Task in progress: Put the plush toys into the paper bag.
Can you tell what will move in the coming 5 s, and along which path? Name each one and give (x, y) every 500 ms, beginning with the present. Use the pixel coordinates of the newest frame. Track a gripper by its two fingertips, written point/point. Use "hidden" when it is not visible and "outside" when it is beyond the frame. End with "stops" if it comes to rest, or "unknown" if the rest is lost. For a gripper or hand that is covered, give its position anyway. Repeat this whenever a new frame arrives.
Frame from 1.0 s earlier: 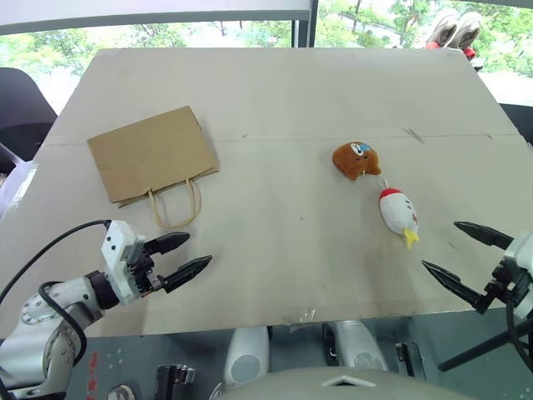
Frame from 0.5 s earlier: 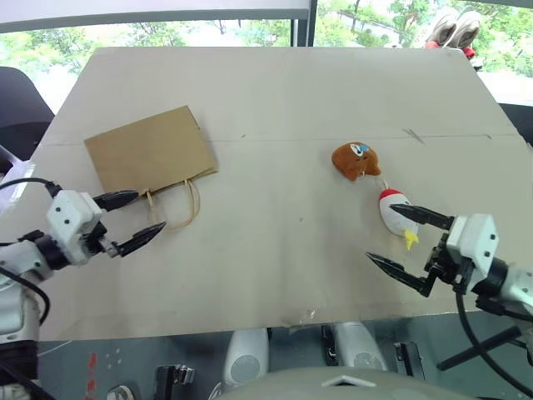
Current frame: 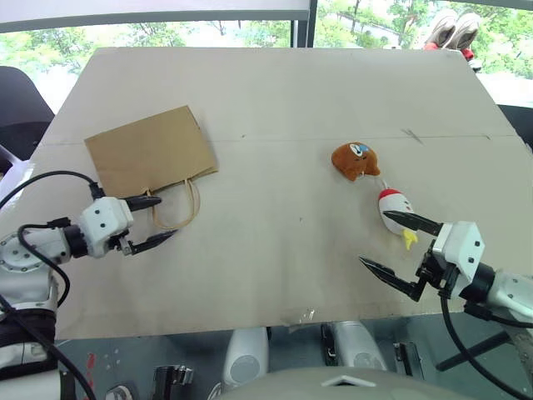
brown paper bag: (152, 156) (147, 157) (210, 179) (247, 190) (242, 184) (239, 180) (249, 179) (256, 180) stops
white and red chicken plush toy: (398, 215) (398, 215) (398, 215) (398, 215) (398, 215) (398, 214) (391, 203) (349, 157) (266, 186) (270, 193) (270, 191)
left gripper: (162, 200)/(178, 230) (184, 201)/(187, 202) (236, 178)/(238, 181) (267, 154)/(270, 160) (247, 121)/(251, 128) (244, 102)/(249, 109) (260, 102)/(264, 109) (268, 97)/(272, 104) (281, 105)/(285, 113) (253, 105)/(257, 112) (249, 100)/(253, 107)
right gripper: (382, 212)/(359, 257) (380, 212)/(355, 255) (325, 205)/(313, 224) (285, 202)/(281, 208) (294, 193)/(285, 207) (334, 183)/(312, 207) (401, 207)/(384, 215) (368, 159)/(360, 173) (266, 173)/(266, 191) (335, 138)/(323, 175) (353, 146)/(354, 159)

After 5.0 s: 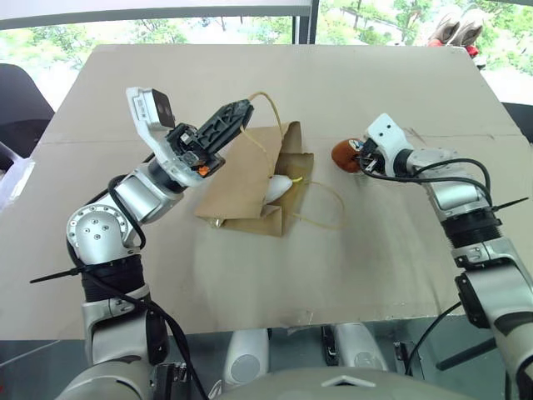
brown paper bag: (256, 181) (252, 178) (240, 182) (239, 182) (244, 180) (249, 177) (298, 163) (317, 157) (319, 157) (318, 144) (328, 142)
brown bear plush toy: (352, 156) (290, 175) (254, 189) (256, 190) (263, 187) (270, 183) (310, 159) (325, 149) (326, 149) (320, 134) (322, 125)
left gripper: (249, 100)/(253, 107) (263, 92)/(267, 99) (267, 104)/(271, 111) (258, 97)/(264, 105) (246, 83)/(253, 91) (234, 69)/(242, 78) (252, 90)/(256, 96) (259, 107)/(262, 109) (276, 165)/(290, 188) (288, 169)/(314, 191) (297, 165)/(311, 169)
right gripper: (353, 146)/(354, 159) (301, 168)/(297, 181) (267, 179)/(260, 202) (282, 182)/(274, 211) (304, 192)/(299, 208) (326, 202)/(324, 205) (359, 148)/(355, 150) (406, 125)/(384, 131) (359, 169)/(353, 175) (324, 176)/(321, 180) (349, 180)/(341, 187)

